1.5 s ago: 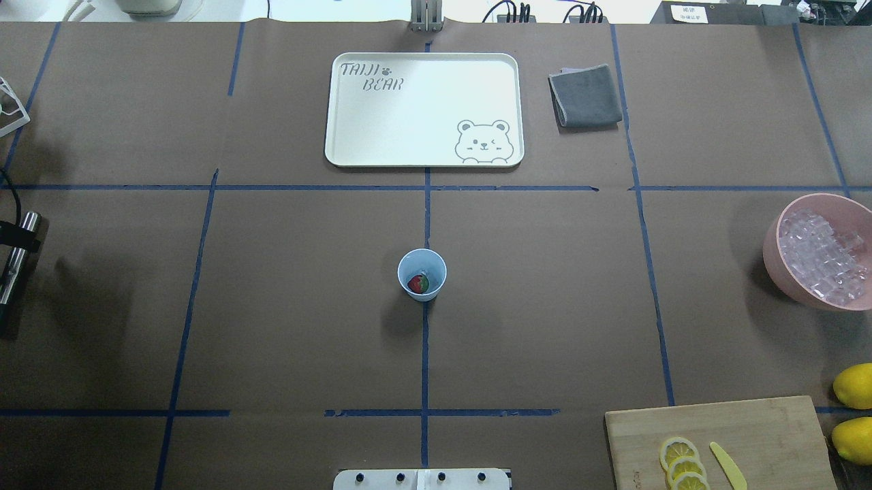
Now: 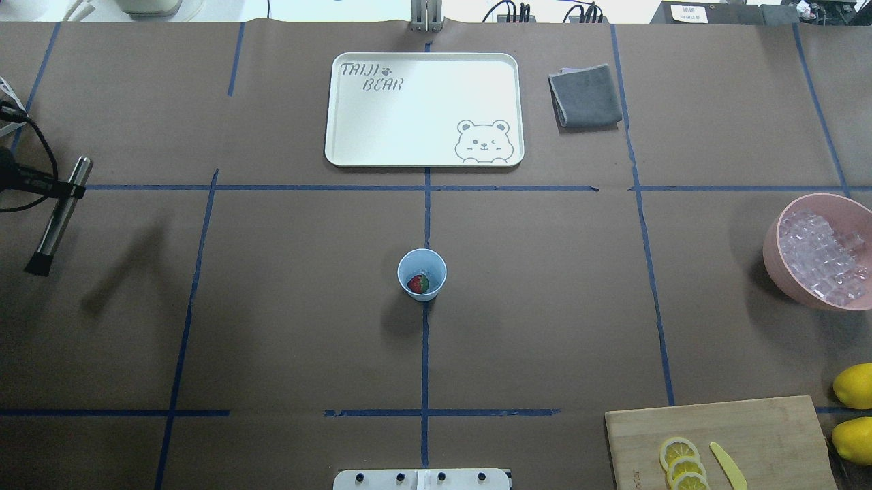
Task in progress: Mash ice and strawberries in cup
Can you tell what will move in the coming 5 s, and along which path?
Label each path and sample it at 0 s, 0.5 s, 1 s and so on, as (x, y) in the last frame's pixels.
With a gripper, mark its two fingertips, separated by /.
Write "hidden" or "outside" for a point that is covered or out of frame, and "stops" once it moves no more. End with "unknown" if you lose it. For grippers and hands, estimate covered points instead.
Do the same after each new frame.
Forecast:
steel muddler with black tip: (60, 216) (180, 203) (300, 190) (400, 183) (423, 198) (427, 229) (430, 256) (429, 265) (429, 265) (428, 240) (441, 205)
robot's left gripper: (69, 190)/(81, 194) (199, 144)/(208, 152) (324, 154)/(330, 167) (415, 150)/(423, 167) (431, 168)/(440, 189) (432, 207)/(440, 227) (437, 235)/(444, 255) (434, 245)/(441, 263) (435, 245)/(442, 263) (434, 221)/(442, 240) (447, 186)/(456, 206)

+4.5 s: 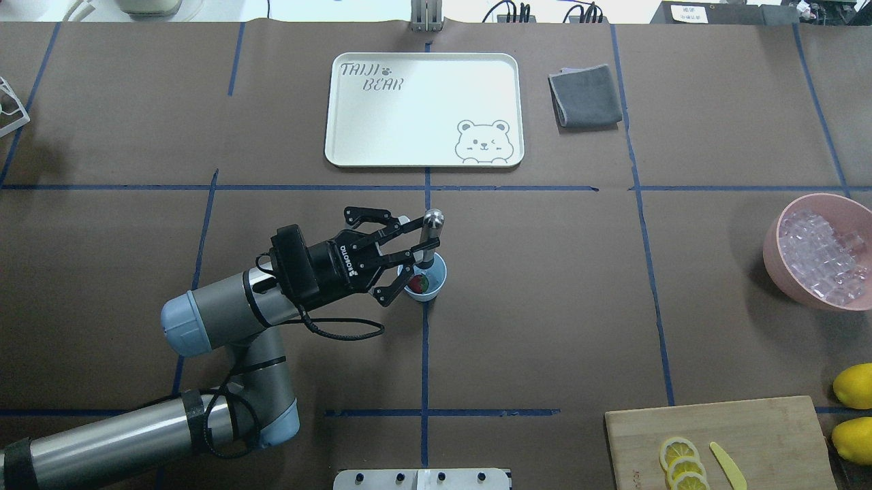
steel muddler with black tip: (428, 242) (440, 207) (427, 200) (395, 209) (320, 221) (213, 223) (73, 226) (18, 253) (5, 267) (2, 275) (0, 282)
robot's left gripper: (435, 224)/(442, 242) (446, 187)/(456, 207) (446, 178)/(456, 197) (411, 183)/(422, 198) (347, 199)/(359, 211) (231, 192)/(245, 204) (80, 190)/(98, 197) (20, 225)/(38, 228) (6, 245)/(22, 247) (2, 257)/(18, 258) outside/(39, 265)

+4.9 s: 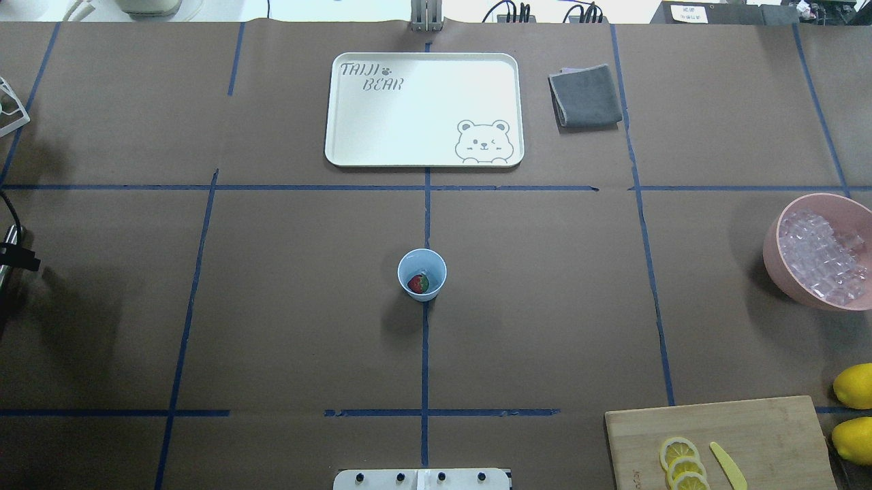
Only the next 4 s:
robot's left gripper: outside/(36, 265) outside/(27, 252) outside outside outside outside outside outside outside

